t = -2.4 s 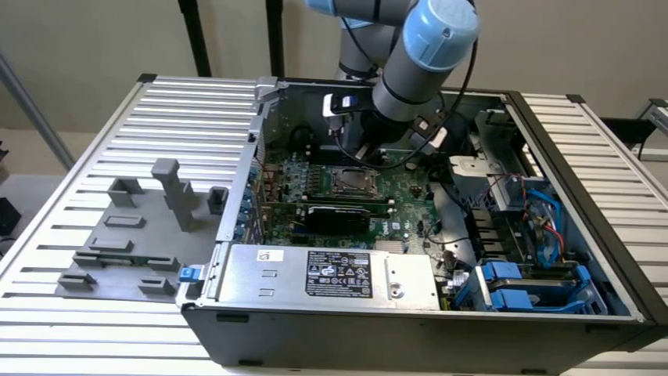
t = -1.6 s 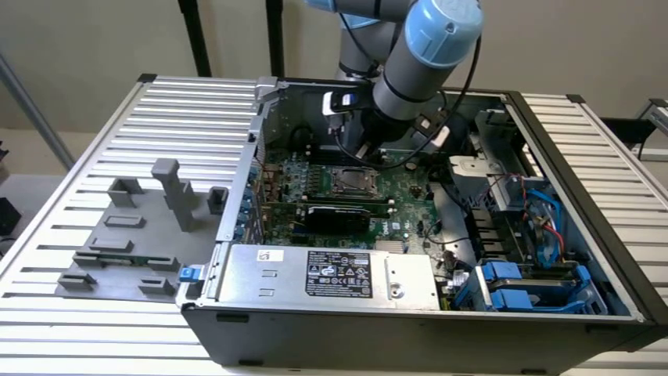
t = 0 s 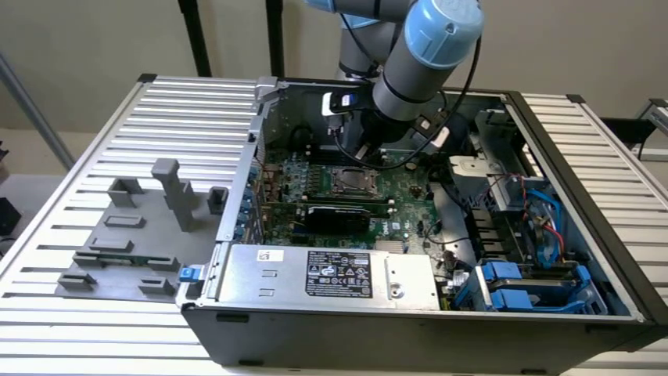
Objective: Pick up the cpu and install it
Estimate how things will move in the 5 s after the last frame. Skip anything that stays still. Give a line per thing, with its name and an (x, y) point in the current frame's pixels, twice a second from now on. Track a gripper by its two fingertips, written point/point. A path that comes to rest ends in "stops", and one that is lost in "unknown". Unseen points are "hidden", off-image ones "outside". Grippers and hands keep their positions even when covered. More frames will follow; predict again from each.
gripper: (359, 162)/(359, 162) (359, 165)/(359, 165) (360, 170)/(360, 170) (360, 173)/(360, 172) (360, 174)/(360, 174) (356, 176)/(356, 176) (350, 179)/(350, 179) (344, 180)/(345, 180) (336, 180)/(336, 180) stops

